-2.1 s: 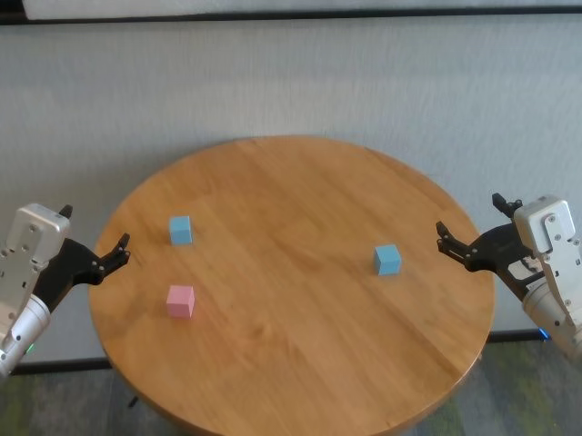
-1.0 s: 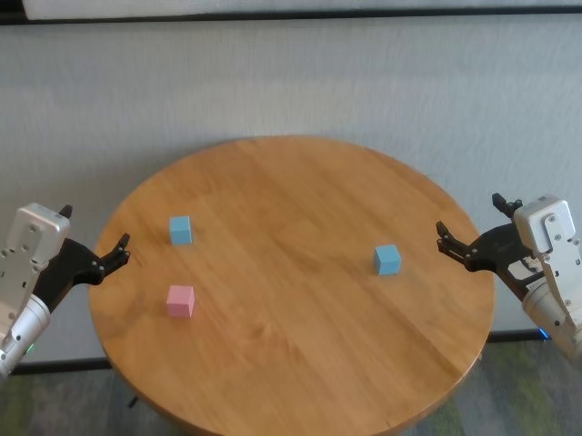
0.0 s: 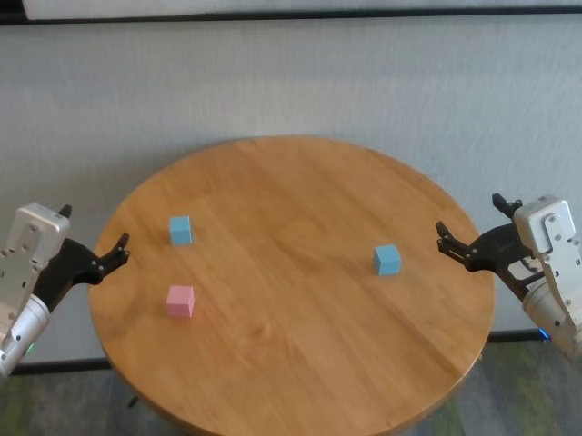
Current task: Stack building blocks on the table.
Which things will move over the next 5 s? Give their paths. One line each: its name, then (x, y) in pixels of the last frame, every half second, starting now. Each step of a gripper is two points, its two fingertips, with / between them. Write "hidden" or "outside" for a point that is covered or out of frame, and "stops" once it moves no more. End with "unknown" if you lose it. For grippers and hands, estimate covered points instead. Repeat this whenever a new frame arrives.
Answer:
robot's left gripper: (67, 204)/(121, 232) (83, 206)/(137, 238) (110, 223)/(163, 256) (135, 243)/(187, 270) (145, 253)/(196, 277) (154, 262)/(204, 284) (159, 272)/(209, 292) (158, 279)/(207, 299) (157, 285)/(206, 304) stops

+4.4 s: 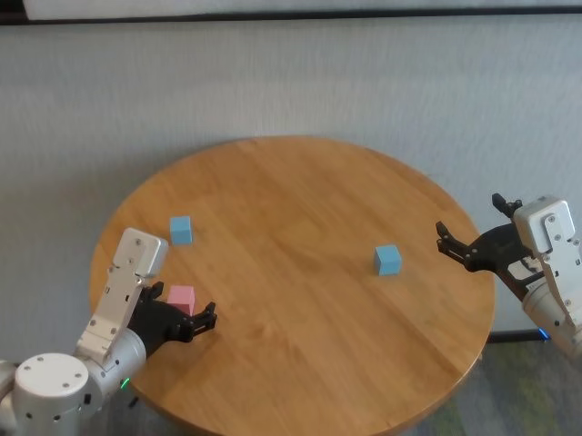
pink cube: (180, 302) (180, 302) (180, 302) (180, 302) (180, 302) (179, 296) (204, 274) (253, 264) (267, 277) (280, 286) (285, 294)
robot's left gripper: (157, 287)/(205, 306) (157, 288)/(205, 307) (157, 288)/(204, 306) (158, 287)/(203, 304) (164, 289)/(196, 301) (167, 285)/(187, 294) (193, 252)/(211, 265) (250, 243)/(266, 260) (266, 258)/(280, 275) (275, 267)/(289, 284) (282, 275)/(296, 292)

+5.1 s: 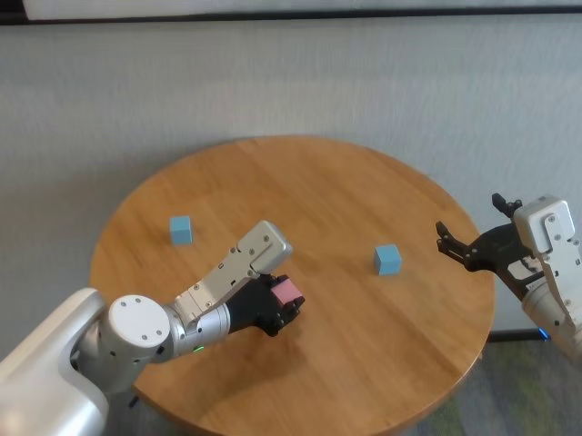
robot's left gripper: (283, 276)/(296, 293) (282, 280)/(295, 296) (277, 270)/(297, 292) (245, 228)/(278, 259) (206, 204)/(247, 239) (208, 205)/(249, 241) (211, 206)/(252, 242) stops
robot's right gripper: (437, 227)/(487, 201) (437, 227)/(487, 201) (437, 227)/(487, 201) (437, 227)/(487, 201) (435, 228)/(485, 203) (416, 235)/(467, 213) (396, 248)/(446, 231) (379, 254)/(427, 241) (368, 253)/(416, 241) (361, 252)/(408, 240) (358, 253)/(405, 242)

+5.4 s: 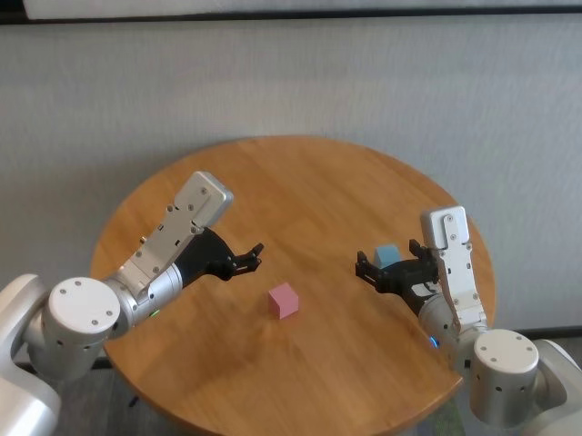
blue cube: (387, 260) (387, 260) (387, 260) (387, 260) (387, 260) (387, 260) (384, 253) (348, 247) (322, 261) (294, 270) (289, 273)
robot's right gripper: (358, 256)/(405, 246) (357, 260)/(404, 249) (356, 261)/(403, 250) (356, 262)/(403, 251) (360, 261)/(400, 252) (369, 260)/(393, 254) (365, 254)/(383, 249) (337, 255)/(353, 248) (307, 269)/(323, 261) (281, 277)/(298, 268) (274, 280)/(290, 271)

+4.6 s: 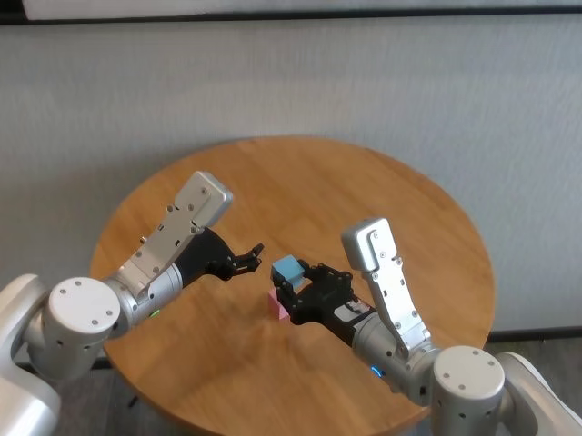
blue cube: (288, 272) (289, 273) (289, 275) (288, 279) (286, 281) (283, 284) stops
robot's right gripper: (278, 278)/(295, 269) (274, 281)/(290, 271) (275, 283)/(292, 274) (274, 286)/(291, 276) (272, 289)/(289, 279) (270, 292)/(286, 281) (269, 292)/(285, 282) (268, 293)/(284, 282) (268, 294)/(284, 283) (267, 294)/(286, 281) (262, 288)/(295, 267)

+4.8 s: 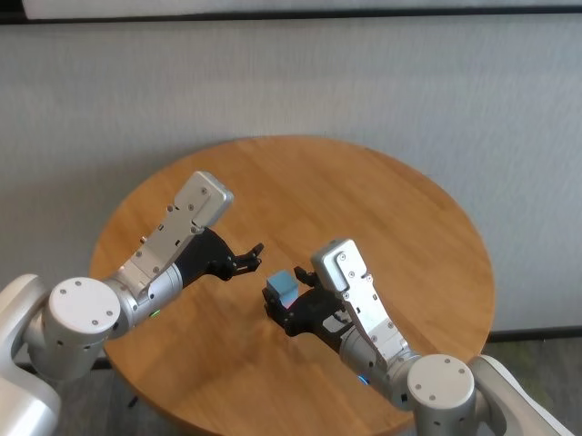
robot's left gripper: (213, 206)/(254, 242) (213, 206)/(254, 242) (213, 206)/(254, 242) (213, 206)/(254, 242) (214, 208)/(255, 244) (210, 206)/(250, 239) (186, 197)/(228, 227) (158, 209)/(201, 236) (131, 222)/(177, 245) (136, 223)/(181, 243) (147, 219)/(191, 239)
robot's right gripper: (263, 293)/(290, 275) (270, 271)/(312, 247) (321, 237)/(368, 219) (366, 231)/(414, 218) (382, 231)/(430, 218) (380, 232)/(428, 218) stops

